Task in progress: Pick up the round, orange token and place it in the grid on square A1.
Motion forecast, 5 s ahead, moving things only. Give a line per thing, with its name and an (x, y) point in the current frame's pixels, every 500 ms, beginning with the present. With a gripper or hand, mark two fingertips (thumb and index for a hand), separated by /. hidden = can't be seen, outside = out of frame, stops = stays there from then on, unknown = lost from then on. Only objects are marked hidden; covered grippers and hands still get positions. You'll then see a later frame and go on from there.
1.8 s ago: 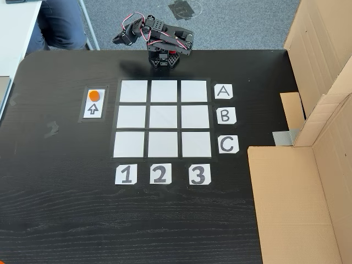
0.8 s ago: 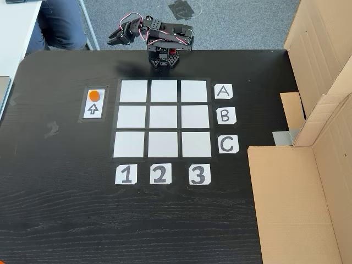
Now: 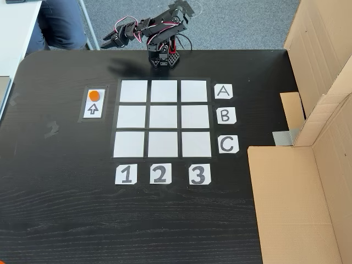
round orange token: (94, 96) (94, 96) (94, 96) (94, 96) (94, 96) (94, 96) (94, 96) (94, 96) (93, 95) (93, 85) (93, 68)
gripper: (102, 41)/(100, 46) (104, 47)/(103, 53) (98, 59)/(95, 68) (96, 74)/(94, 88) (94, 83)/(92, 97) (94, 89)/(93, 103) (95, 92)/(95, 105) (96, 92)/(96, 103) (94, 93)/(94, 100) (94, 92)/(94, 97) (90, 68)/(90, 73)

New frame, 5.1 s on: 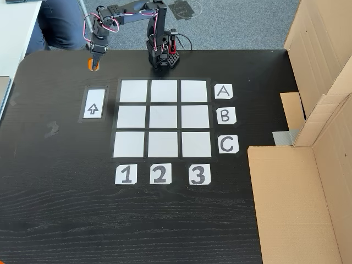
round orange token: (93, 65) (120, 67) (132, 76) (133, 84) (133, 85) stops
gripper: (93, 64)/(93, 69) (120, 65)/(121, 70) (132, 75)/(135, 80) (132, 83)/(135, 87) (131, 85)/(134, 90) (131, 85)/(136, 92) (125, 85)/(132, 98) (107, 72)/(110, 85) (104, 44)/(105, 53) (112, 27)/(110, 34) (117, 35)/(115, 41)

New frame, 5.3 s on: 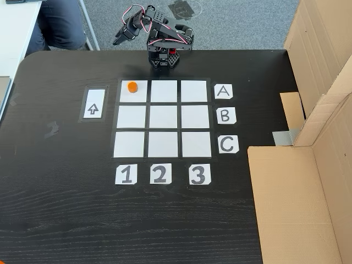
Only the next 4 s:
human hand: outside outside outside outside outside outside outside (57, 25)/(72, 31) (61, 33)/(75, 40)
gripper: (116, 38)/(114, 44) (119, 45)/(117, 50) stops

